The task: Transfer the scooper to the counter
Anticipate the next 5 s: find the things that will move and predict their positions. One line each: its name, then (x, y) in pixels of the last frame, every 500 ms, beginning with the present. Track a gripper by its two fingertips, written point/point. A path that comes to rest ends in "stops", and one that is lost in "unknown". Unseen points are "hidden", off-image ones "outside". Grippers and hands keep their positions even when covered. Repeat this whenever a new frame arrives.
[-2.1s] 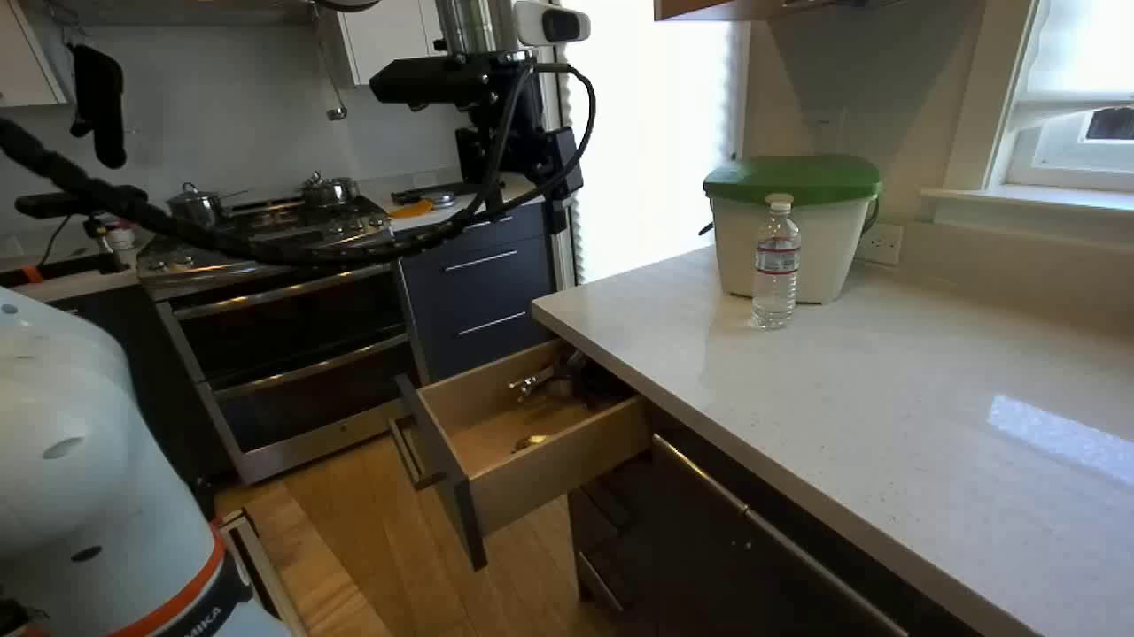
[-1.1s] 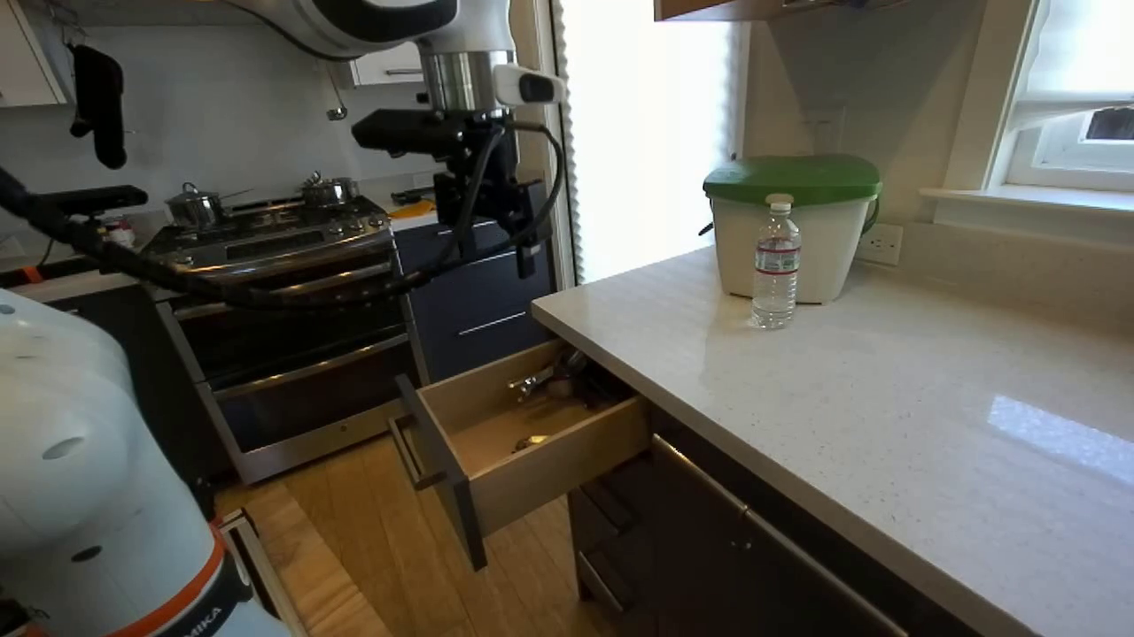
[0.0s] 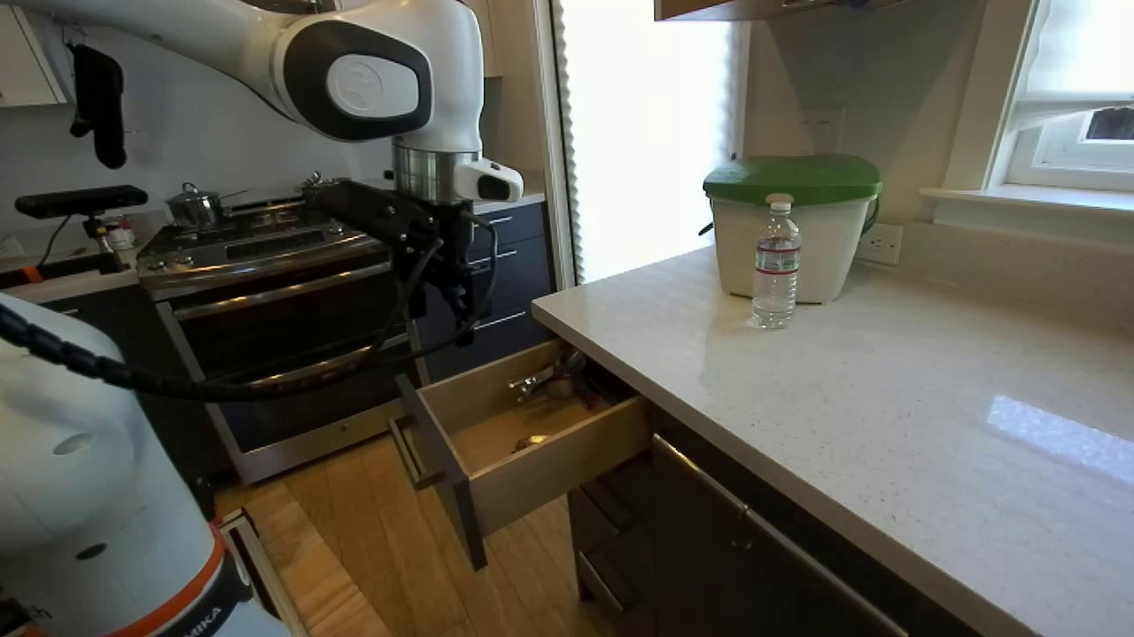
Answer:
gripper: (465, 345)/(421, 320) (465, 345)/(421, 320) (474, 339)/(431, 320) (475, 368)/(442, 344) (499, 372)/(470, 343) (514, 366)/(484, 337) (525, 365)/(496, 336) (548, 372)/(518, 343) (554, 381)/(530, 357) (549, 386)/(534, 369) (547, 384)/(532, 367)

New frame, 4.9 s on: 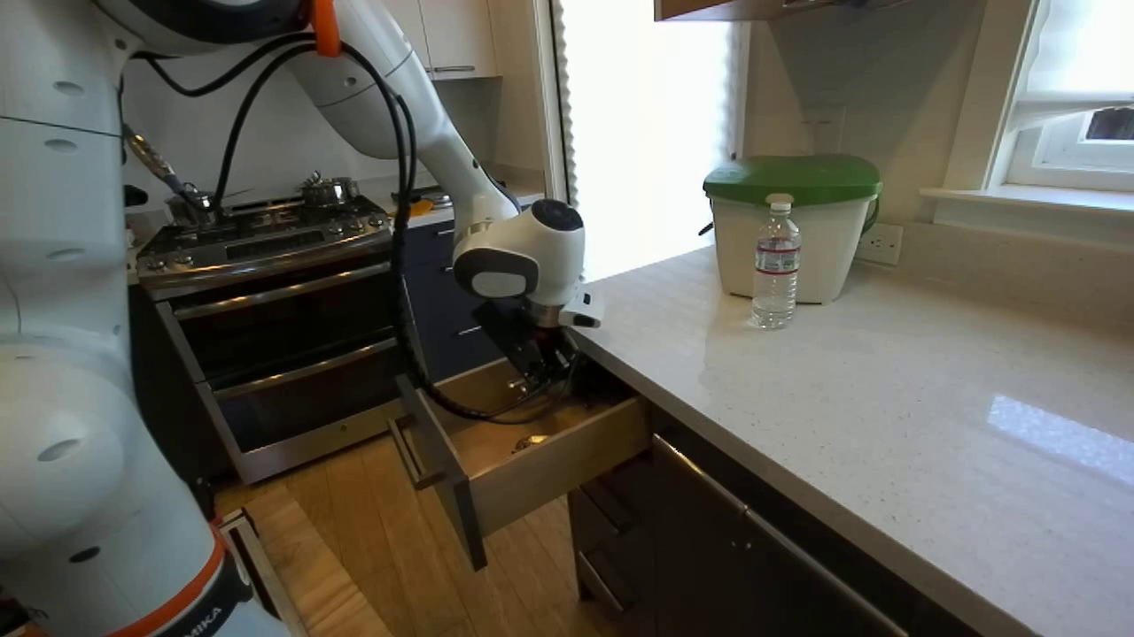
metal measuring scoop: (563, 387) (563, 387) (564, 387) (566, 387) (568, 386) (575, 387) (579, 387) (581, 387) (575, 381) (566, 373) (567, 345)
gripper: (547, 384)/(532, 367) (549, 379)/(537, 367) (549, 376)/(543, 370) (556, 372)/(550, 366) (564, 371)/(557, 365) (573, 376)/(565, 371) (578, 383)/(571, 378) (578, 398)/(569, 393) (564, 393)/(555, 390) (542, 390)/(532, 388) (534, 359)/(524, 357)

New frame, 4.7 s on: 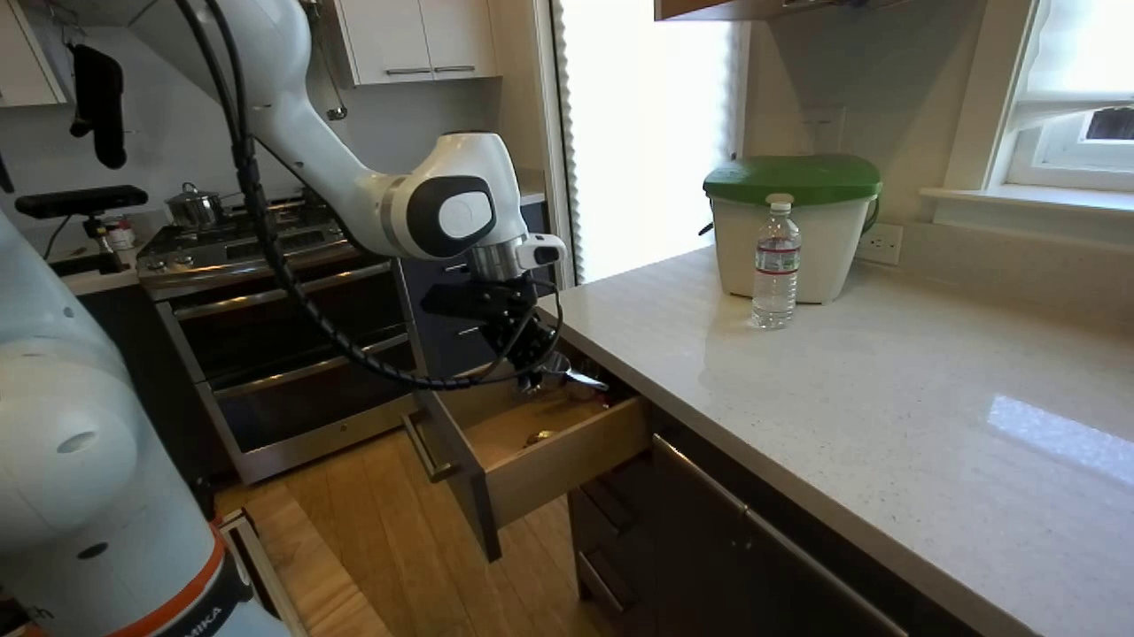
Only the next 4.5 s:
metal measuring scoop: (563, 370) (568, 333) (573, 295) (612, 286) (641, 284) (627, 285) (617, 287) (617, 287) (630, 288) (641, 288)
gripper: (537, 383)/(527, 381) (534, 344)/(525, 342) (545, 305)/(536, 304) (589, 289)/(581, 289) (616, 299)/(610, 299) (605, 303)/(600, 304) (607, 296)/(592, 298) (607, 292)/(588, 294) (667, 256)/(644, 262) (642, 264)/(616, 270)

